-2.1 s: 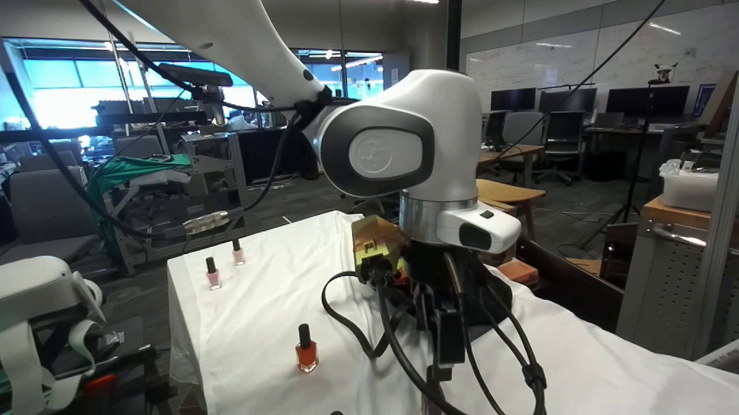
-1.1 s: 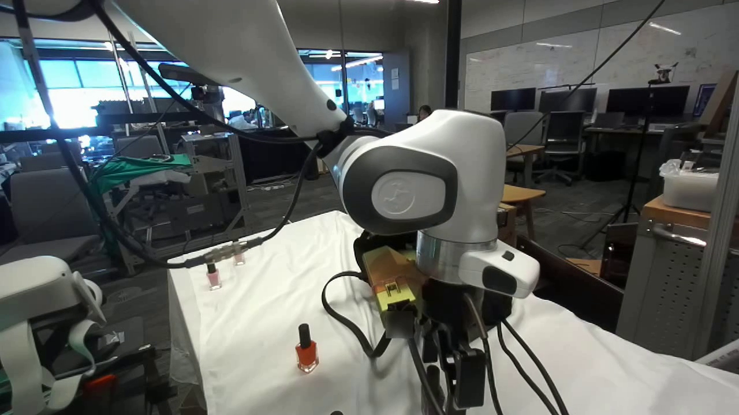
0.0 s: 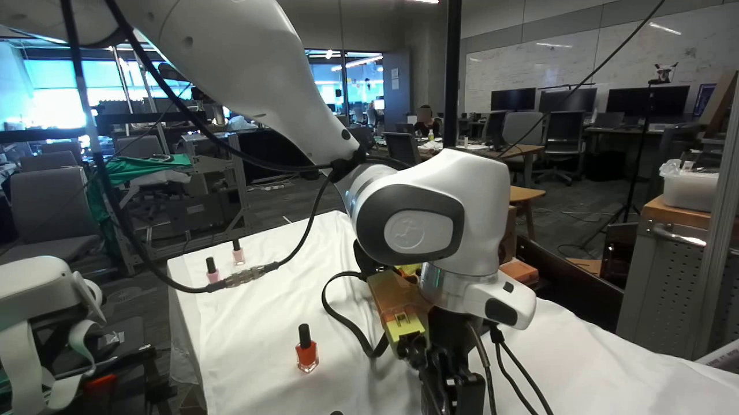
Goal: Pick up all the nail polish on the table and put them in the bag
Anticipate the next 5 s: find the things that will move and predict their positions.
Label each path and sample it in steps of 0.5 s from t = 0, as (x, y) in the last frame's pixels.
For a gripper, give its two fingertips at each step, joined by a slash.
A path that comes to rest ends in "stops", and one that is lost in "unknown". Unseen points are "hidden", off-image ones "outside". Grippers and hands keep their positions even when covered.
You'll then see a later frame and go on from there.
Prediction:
gripper: outside/(426, 385) outside/(427, 391) outside/(435, 381) outside/(437, 373) (458, 414)/(430, 364) outside/(417, 370) outside/(409, 374) outside/(408, 378) outside/(411, 382) outside/(414, 382) outside/(416, 383)

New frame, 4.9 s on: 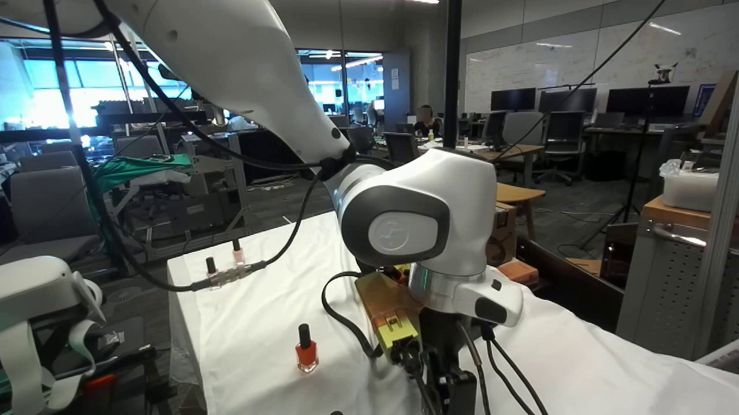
purple nail polish bottle: (432, 394) (432, 394) (432, 394) (431, 393) (411, 366) (395, 304) (385, 257) (390, 248) (401, 252) hidden hidden
gripper: outside/(416, 382) outside/(415, 383) outside/(420, 398) outside/(423, 404) (416, 412)/(402, 390) (406, 323)/(391, 312) (391, 264)/(378, 259) (395, 253)/(384, 248) (404, 257)/(390, 250) (413, 259)/(390, 249) (397, 260)/(373, 248)

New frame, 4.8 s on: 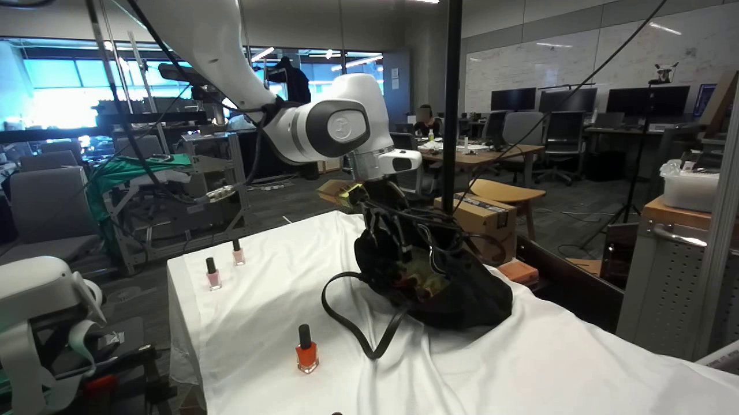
gripper: (408, 262)/(384, 250) (373, 262)/(350, 249) (328, 297)/(308, 279) (306, 331)/(283, 311) (313, 344)/(286, 326) (323, 359)/(293, 338) (333, 365)/(299, 346) stops

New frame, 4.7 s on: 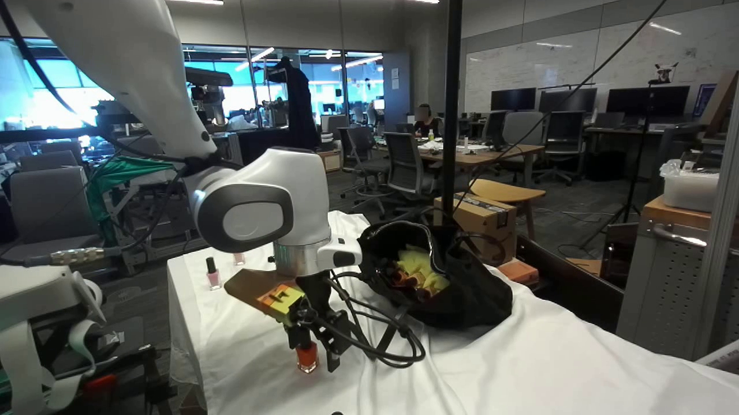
orange nail polish bottle: (306, 350) (306, 353) (306, 355) (316, 333) (331, 294) (368, 257) (397, 262) (409, 265) (416, 268) (423, 279) (425, 284)
gripper: (333, 367)/(296, 347) (331, 367)/(298, 351) (322, 367)/(305, 359) (318, 369)/(301, 361) (347, 308)/(332, 304) (384, 268)/(372, 265) (412, 270)/(402, 266) (425, 274)/(417, 270) (432, 274)/(425, 270) (433, 274)/(420, 265) (410, 258)/(391, 250)

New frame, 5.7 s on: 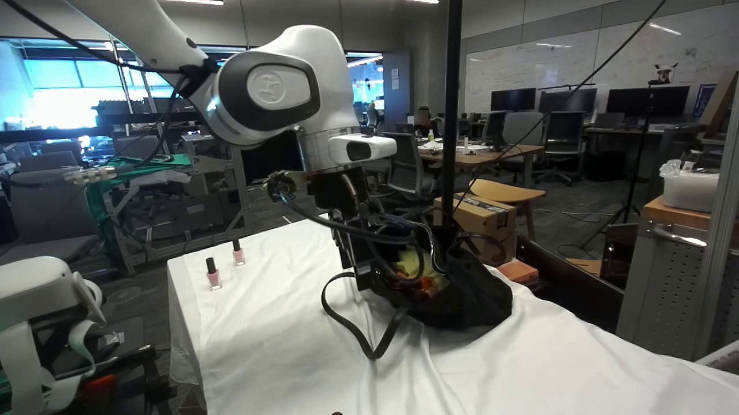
gripper: (367, 288)/(350, 269) (343, 347)/(331, 313) (327, 399)/(314, 353) outside/(300, 388) outside/(305, 402) outside/(307, 414) outside outside outside outside outside

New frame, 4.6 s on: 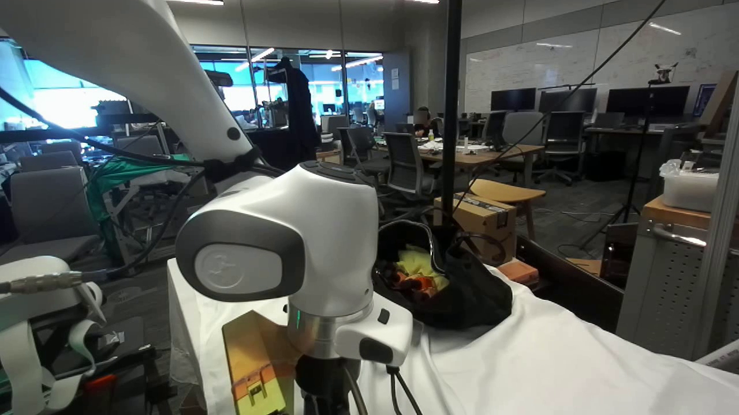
dark red nail polish bottle: hidden hidden hidden hidden (381, 284) (388, 244) (385, 225) (383, 219) (395, 239) (406, 258) (412, 270)
gripper: outside outside outside (360, 396)/(346, 379) (390, 312)/(374, 305) (400, 256)/(384, 254) (398, 223)/(383, 224) (391, 230)/(376, 231) (394, 239)/(379, 240) (402, 239)/(383, 239) (411, 235)/(378, 234)

